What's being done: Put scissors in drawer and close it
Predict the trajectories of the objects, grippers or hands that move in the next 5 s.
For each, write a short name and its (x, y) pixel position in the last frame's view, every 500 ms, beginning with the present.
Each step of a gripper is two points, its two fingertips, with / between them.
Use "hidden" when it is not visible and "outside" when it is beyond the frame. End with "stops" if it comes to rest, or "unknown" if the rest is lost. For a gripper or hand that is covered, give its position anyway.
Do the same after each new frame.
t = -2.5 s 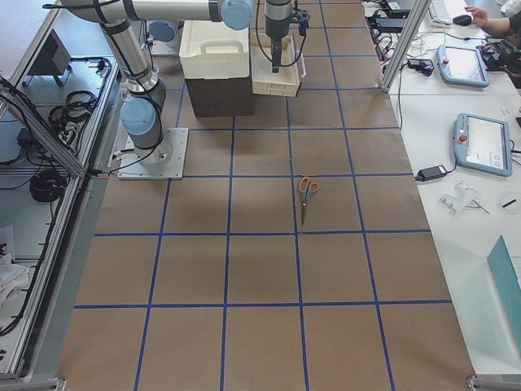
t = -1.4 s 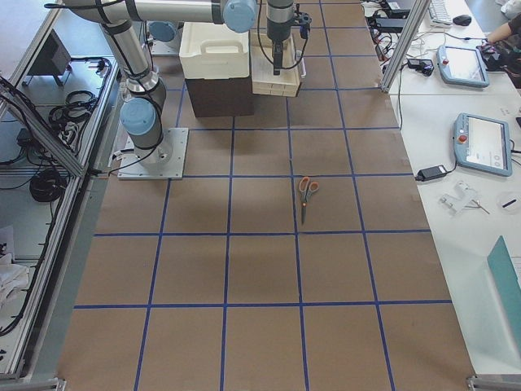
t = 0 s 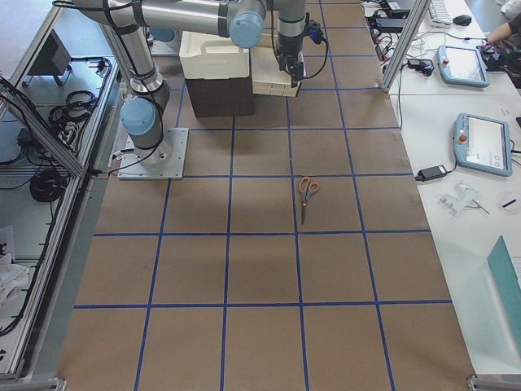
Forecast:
robot's right gripper: (283, 70)/(294, 86) (284, 94)/(302, 108) (292, 128)/(315, 138) (299, 163)/(323, 170) (301, 178)/(325, 183) (297, 184)/(319, 188) (293, 188)/(316, 192) (292, 191)/(314, 195) (294, 193)/(316, 197) (294, 195)/(315, 198) (298, 199)/(313, 200)

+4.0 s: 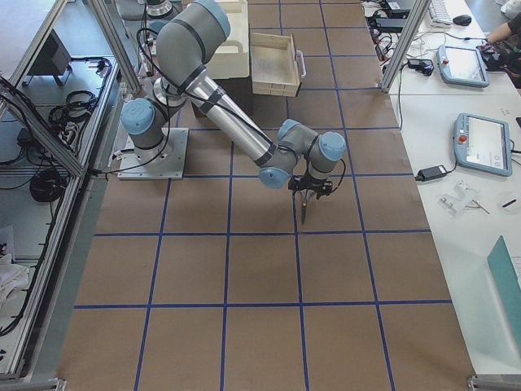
orange-handled scissors: (307, 196) (307, 198) (307, 200) (308, 195) (310, 170) (312, 146) (310, 121) (299, 93) (289, 72) (281, 65) (277, 62)
robot's right gripper: (294, 193)/(316, 197) (294, 195)/(315, 198) (298, 198)/(313, 200) (305, 200)/(313, 201) (310, 195)/(318, 195) (313, 164)/(322, 164) (308, 119)/(317, 119) (298, 87)/(306, 88) (283, 69)/(291, 70) (273, 62)/(280, 62) (272, 62)/(279, 62)

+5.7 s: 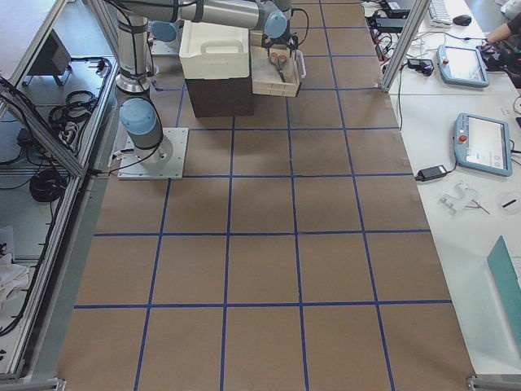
robot's left gripper: outside outside (279, 16)/(278, 25) (295, 30)/(296, 40) (312, 43)/(314, 53) (320, 57)/(323, 68) (316, 63)/(318, 76) (310, 72)/(313, 85) (308, 72)/(310, 85) (303, 70)/(306, 83) (299, 69)/(301, 82)
robot's right gripper: (270, 56)/(289, 57) (281, 50)/(298, 58) (283, 51)/(292, 65) (269, 50)/(274, 66) (268, 50)/(272, 67) (269, 52)/(272, 69) (267, 55)/(269, 72) stops

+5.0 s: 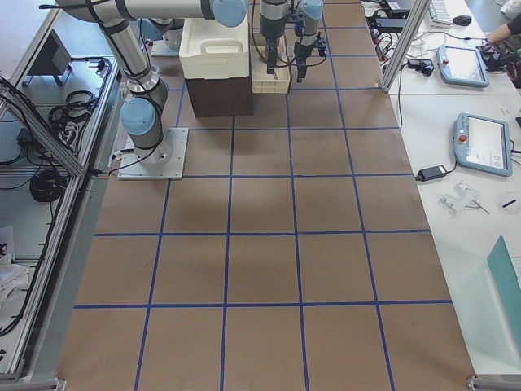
orange-handled scissors: (271, 64) (265, 64) (259, 64) hidden hidden hidden hidden hidden hidden hidden hidden
wooden drawer with white handle: (267, 63) (261, 63) (254, 63) (242, 63) (237, 63) (233, 63) stops
robot's left gripper: (298, 68)/(300, 82) (292, 65)/(295, 79) (284, 61)/(286, 75) (273, 59)/(274, 73) (263, 60)/(264, 74) (261, 57)/(262, 71) (278, 44)/(279, 57) (283, 16)/(284, 28) outside/(276, 2) outside outside

